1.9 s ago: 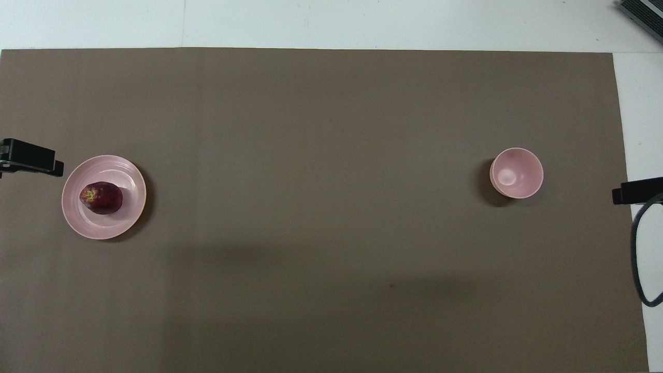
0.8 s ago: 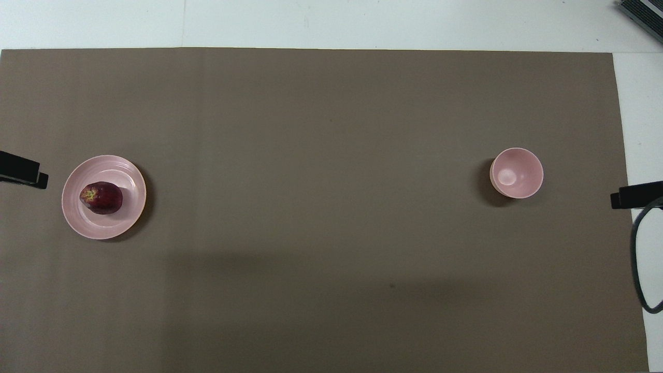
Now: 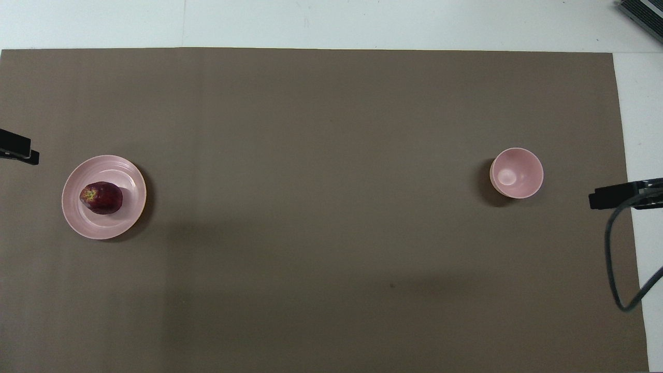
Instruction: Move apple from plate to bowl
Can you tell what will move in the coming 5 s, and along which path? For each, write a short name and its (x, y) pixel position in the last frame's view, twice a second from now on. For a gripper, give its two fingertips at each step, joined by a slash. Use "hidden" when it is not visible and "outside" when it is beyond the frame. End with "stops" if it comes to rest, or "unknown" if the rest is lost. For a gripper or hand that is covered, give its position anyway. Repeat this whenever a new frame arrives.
dark red apple: (102, 198) (102, 198) (102, 198) (102, 198) (102, 199) (102, 200) (100, 201) (99, 206) (108, 215) (146, 238) (219, 238)
robot's left gripper: (32, 156)/outside (64, 160)/(18, 166) (95, 171)/(55, 176) (110, 180)/(72, 185) (117, 188)/(80, 194) (117, 194)/(82, 200) (112, 188)/(82, 194) (110, 191)/(76, 195) (121, 210)/(84, 214) (161, 229)/(127, 243) (256, 223)/(230, 252)
robot's right gripper: (657, 198)/(595, 202) (655, 200)/(594, 204) (656, 201)/(595, 204) (656, 201)/(595, 204) (654, 202)/(594, 204) (653, 203)/(593, 205) (652, 203)/(592, 206) (642, 202)/(584, 205) (611, 200)/(566, 196) (564, 178)/(531, 168) (515, 178)/(488, 165)

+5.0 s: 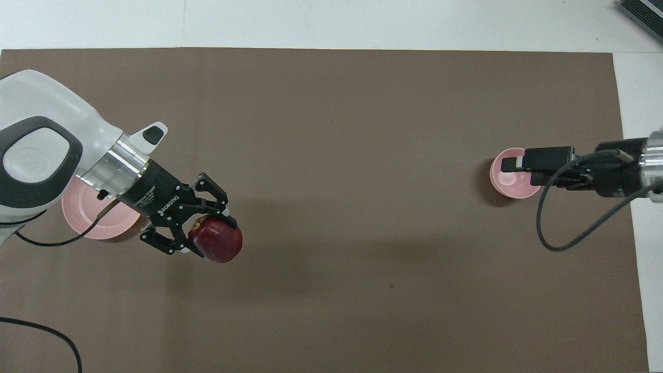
dark red apple: (215, 238) (295, 227) (376, 200) (408, 206) (412, 208) (424, 209) (424, 209) (424, 209) (427, 209) (451, 207) (520, 192)
robot's left gripper: (252, 224)/(225, 252) (329, 201)/(313, 239) (391, 171)/(388, 214) (414, 184)/(412, 228) (423, 183)/(423, 227) (428, 185)/(428, 228) (428, 184)/(429, 228) (428, 184)/(429, 228) (425, 173)/(427, 230) (388, 161)/(384, 215) (336, 180)/(319, 226)
robot's right gripper: (518, 178)/(491, 165) (475, 181)/(459, 170) (438, 196)/(423, 184) (432, 198)/(418, 184) (429, 202)/(414, 188) (428, 206)/(414, 193) (428, 206)/(414, 194) (428, 206)/(415, 193) (430, 207)/(416, 194) (480, 202)/(458, 194) (536, 186)/(503, 187)

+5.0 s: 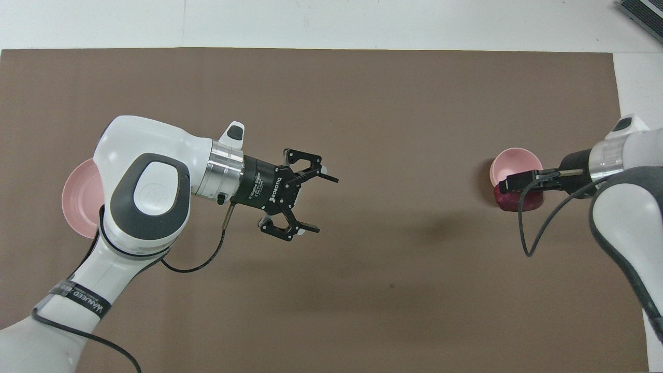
dark red apple: (519, 193) (537, 169) (526, 168) (519, 170) stops
robot's left gripper: (338, 178)/(322, 225) (298, 206)/(269, 237) (251, 217)/(213, 231) (170, 212)/(126, 214) (106, 197)/(54, 192) (73, 195)/(14, 188) (67, 206)/(6, 207) (70, 200)/(10, 204) (59, 182)/outside stops
robot's right gripper: (534, 187)/(501, 187) (560, 158)/(522, 170) (549, 157)/(512, 170) (544, 159)/(508, 171) (539, 165)/(503, 176) (538, 165)/(503, 176) (536, 166)/(502, 177) (536, 167)/(502, 177) (538, 165)/(500, 177) (541, 161)/(502, 173) (571, 153)/(524, 162)

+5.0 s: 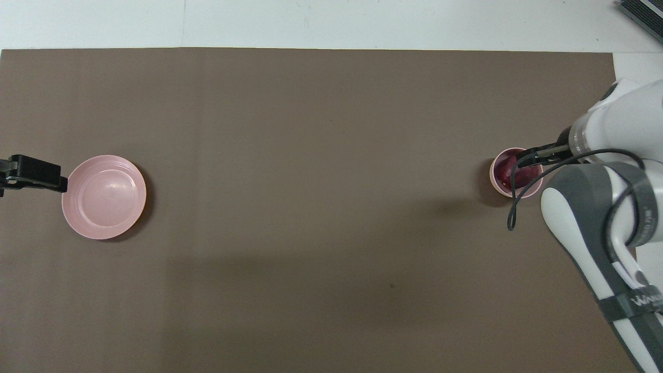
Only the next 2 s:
robot's right gripper: (573, 153)/(525, 161) (615, 177)/(562, 179) (632, 184)/(575, 184) (645, 181)/(586, 184) outside/(603, 190)

